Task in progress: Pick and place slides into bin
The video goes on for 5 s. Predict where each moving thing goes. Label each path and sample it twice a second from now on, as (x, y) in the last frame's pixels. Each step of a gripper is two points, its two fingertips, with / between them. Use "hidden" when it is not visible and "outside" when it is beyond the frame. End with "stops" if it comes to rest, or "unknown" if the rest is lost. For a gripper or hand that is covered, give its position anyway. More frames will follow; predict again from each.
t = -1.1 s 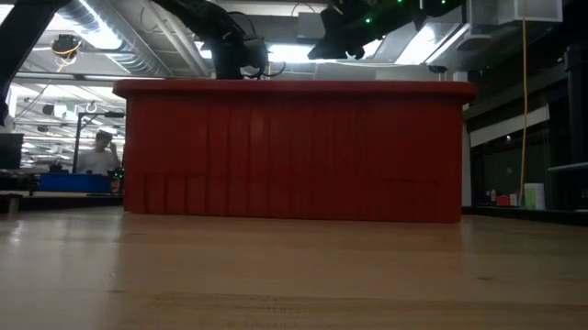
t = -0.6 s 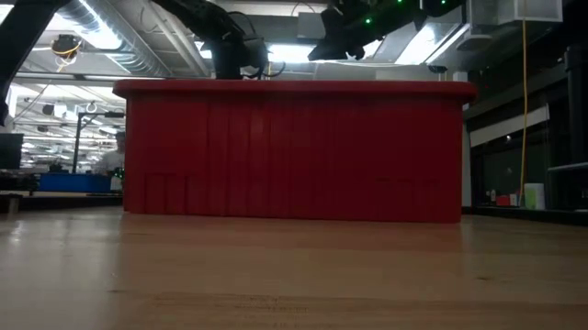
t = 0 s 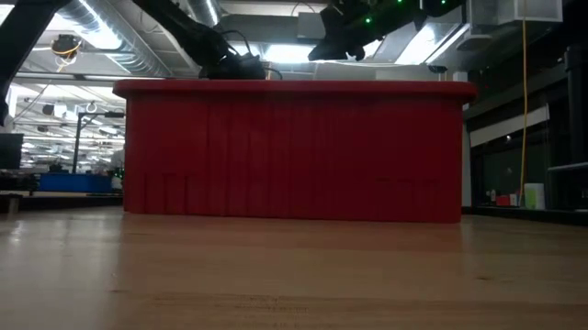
left gripper: (226, 147)/(231, 147) (230, 165)/(235, 165) (233, 174)/(241, 174) (231, 174)/(243, 174) (235, 136)/(244, 136) (260, 72)/(256, 70) outside outside outside outside (150, 26)/(147, 29)

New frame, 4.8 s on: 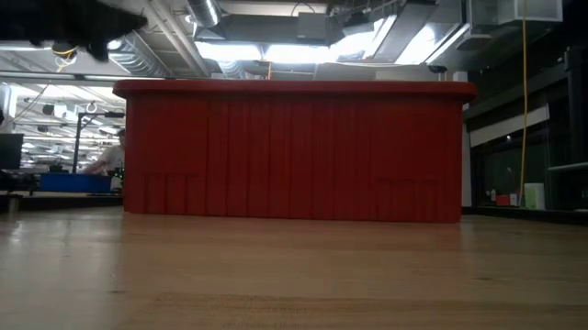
left gripper: (148, 20)/(145, 23) (153, 35)/(150, 39) (157, 50)/(156, 54) (161, 62)/(160, 67) stops
right gripper: outside outside outside outside outside outside outside (548, 11)/(551, 13) (535, 51)/(539, 54) (531, 60)/(535, 63) (531, 60)/(535, 63)

